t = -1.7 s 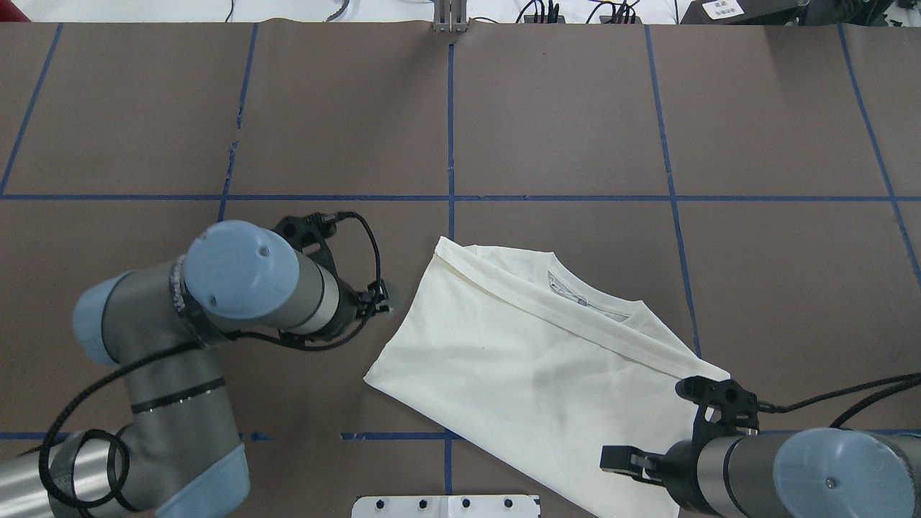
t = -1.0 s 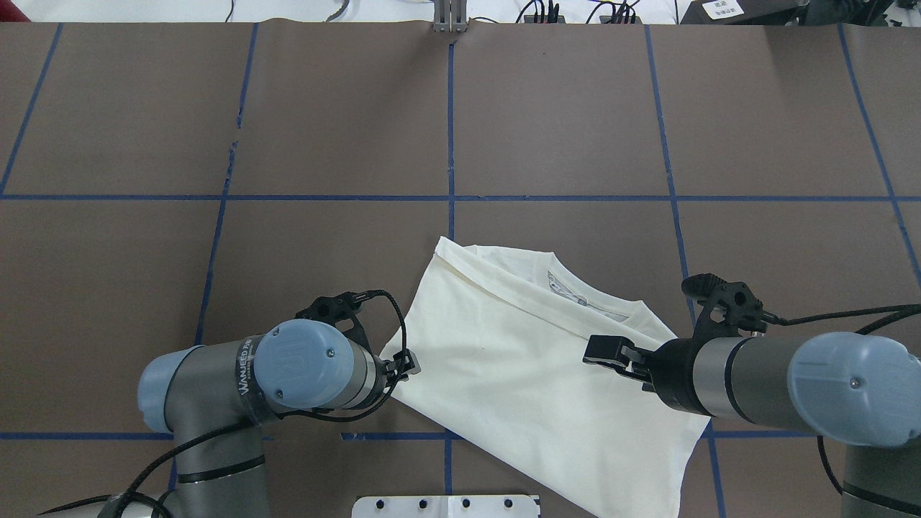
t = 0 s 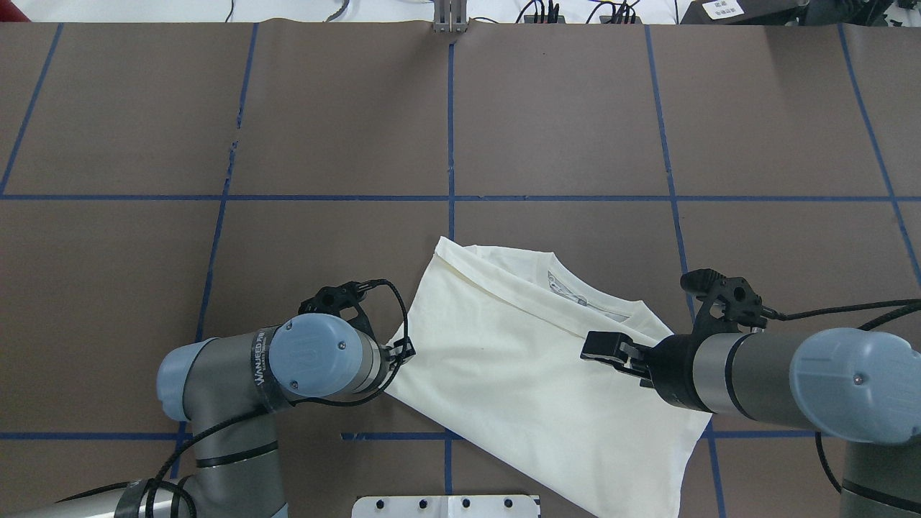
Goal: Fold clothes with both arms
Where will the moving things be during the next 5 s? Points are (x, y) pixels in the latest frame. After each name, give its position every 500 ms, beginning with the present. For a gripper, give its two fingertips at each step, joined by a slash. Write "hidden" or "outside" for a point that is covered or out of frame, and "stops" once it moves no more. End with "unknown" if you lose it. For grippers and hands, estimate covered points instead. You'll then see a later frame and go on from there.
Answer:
white T-shirt: (547, 374) (529, 362) (511, 350) (456, 285) (446, 256) stops
robot's left gripper: (367, 374)/(394, 362) (378, 359)/(379, 358) (353, 263)/(355, 262) (354, 162)/(355, 161) (386, 126)/(387, 125) (383, 123)/(392, 120) (328, 124)/(375, 114) (296, 166)/(352, 156) (279, 202)/(339, 194) (280, 213)/(340, 204) (281, 220)/(341, 212)
robot's right gripper: (586, 351)/(640, 377) (586, 351)/(640, 376) (587, 348)/(642, 374) (588, 343)/(642, 369) (587, 335)/(641, 362) (578, 328)/(631, 354) (564, 319)/(619, 342) (516, 324)/(575, 334) (485, 346)/(541, 345) (491, 360)/(545, 358) (503, 366)/(558, 362)

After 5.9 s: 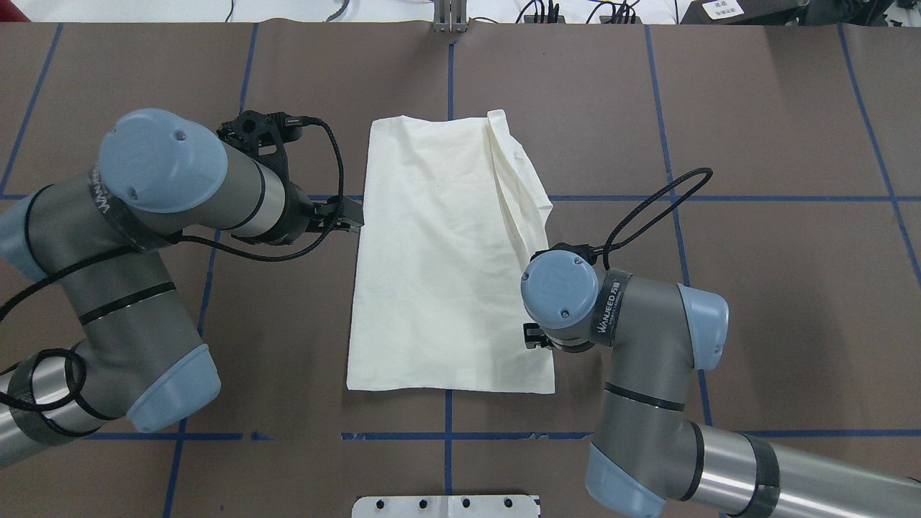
robot's left gripper: (293, 236)/(352, 227) (295, 237)/(354, 228) (302, 260)/(359, 247) (334, 354)/(383, 328) (337, 399)/(384, 374) (340, 398)/(377, 377) (348, 386)/(367, 375) (361, 383)/(362, 382) (366, 385)/(367, 384) stops
robot's right gripper: (552, 343)/(607, 337) (540, 304)/(598, 296) (510, 273)/(566, 266) (503, 285)/(561, 280) (500, 287)/(559, 283) (500, 287)/(559, 283) (502, 287)/(560, 283) (502, 297)/(560, 300) (492, 342)/(548, 360) (488, 361)/(539, 390) (492, 362)/(541, 392)

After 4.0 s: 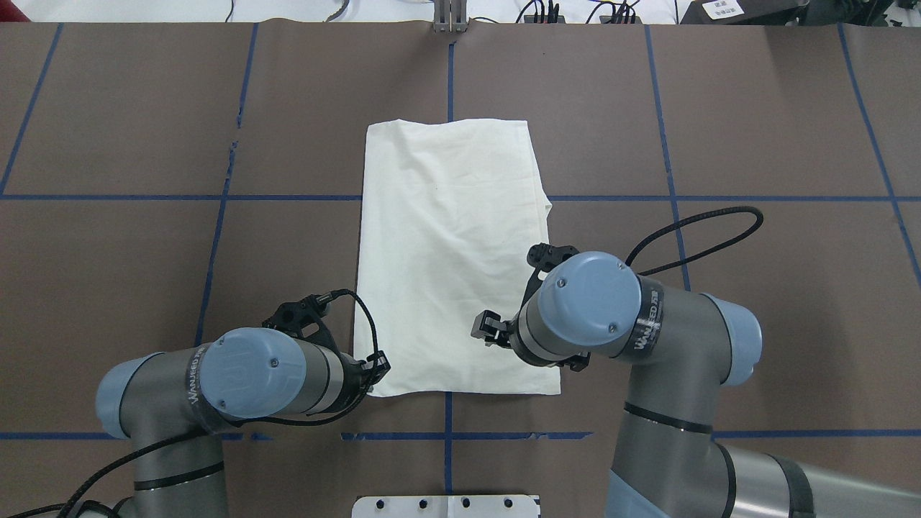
white T-shirt: (455, 260) (455, 260) (455, 260) (455, 260) (455, 260) (456, 262) (457, 264) (455, 267) (449, 313) (445, 339) (446, 315)
robot's left gripper: (366, 385)/(367, 384) (368, 386)/(369, 385) (370, 385)/(371, 385) (370, 385)/(371, 384) (370, 384)/(371, 384) (369, 383)/(370, 383) (369, 383)/(370, 382) (371, 384)/(372, 384) (373, 424)/(374, 423) (371, 481)/(373, 480) (355, 390)/(356, 390)
robot's right gripper: (493, 338)/(549, 356) (488, 361)/(539, 390) (492, 362)/(540, 392) (495, 363)/(543, 393) (498, 365)/(545, 394) (503, 369)/(537, 391) (515, 375)/(519, 378) (511, 371)/(512, 372) (502, 408)/(504, 409) (501, 435)/(503, 436) (510, 347)/(511, 348)

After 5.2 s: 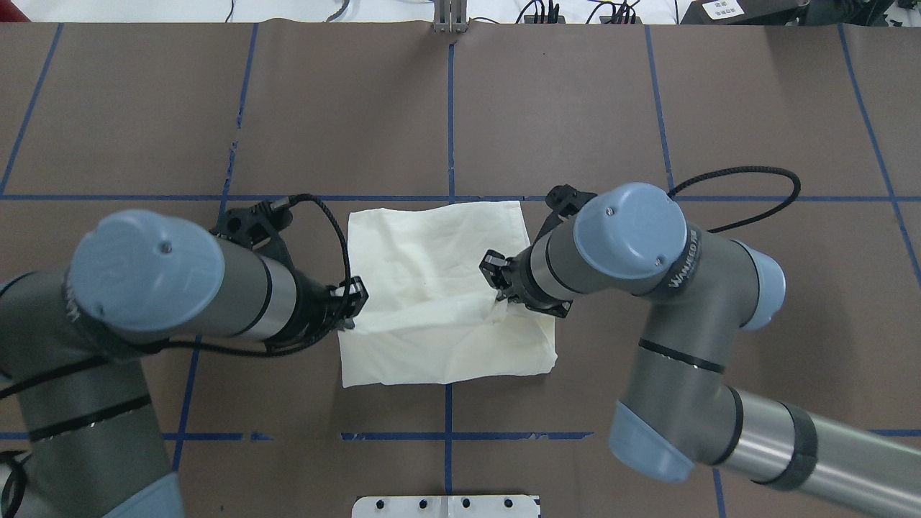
white T-shirt: (448, 296) (449, 276) (448, 269) stops
robot's left gripper: (347, 328)/(348, 327) (359, 236)/(360, 235) (356, 205)/(363, 201) (327, 179)/(368, 160) (317, 202)/(364, 183) (348, 230)/(388, 210) (378, 254)/(417, 234) (389, 304)/(429, 286) (367, 330)/(408, 312) (380, 342)/(421, 323) (377, 331)/(417, 312)
robot's right gripper: (503, 298)/(505, 299) (488, 229)/(490, 230) (483, 203)/(498, 212) (501, 146)/(546, 174) (511, 152)/(559, 180) (539, 139)/(591, 162) (556, 125)/(609, 147) (561, 120)/(614, 142) (564, 116)/(617, 139) stops

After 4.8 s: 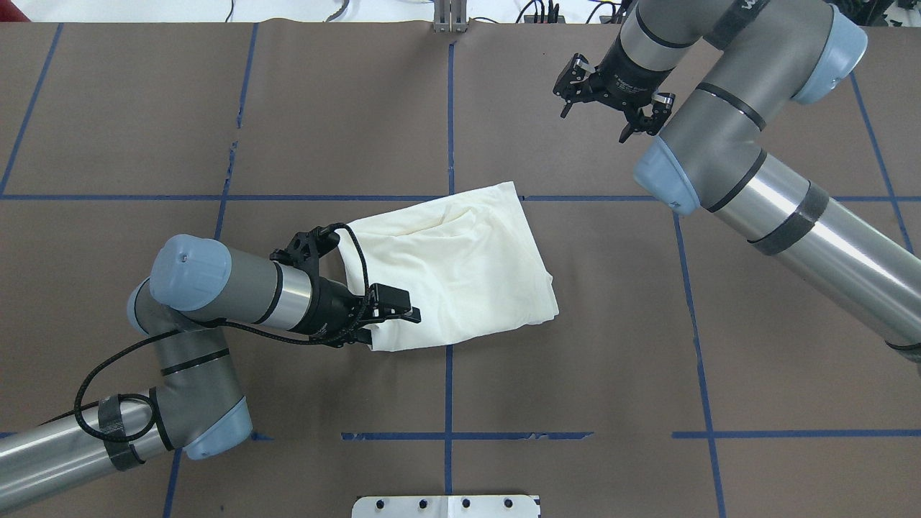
white T-shirt: (449, 269) (449, 269) (449, 270) (444, 283) (442, 291) stops
robot's left gripper: (378, 337)/(418, 318) (384, 327)/(424, 306) (400, 333)/(440, 313) (401, 358)/(442, 340) (390, 403)/(432, 388) (356, 368)/(398, 354) (214, 199)/(267, 199) (2, 84)/(64, 111) outside outside outside
robot's right gripper: (566, 115)/(619, 138) (568, 115)/(621, 137) (571, 113)/(624, 136) (575, 109)/(628, 132) (574, 108)/(628, 130) (604, 111)/(659, 129) (708, 117)/(766, 123) (864, 143)/outside outside outside outside

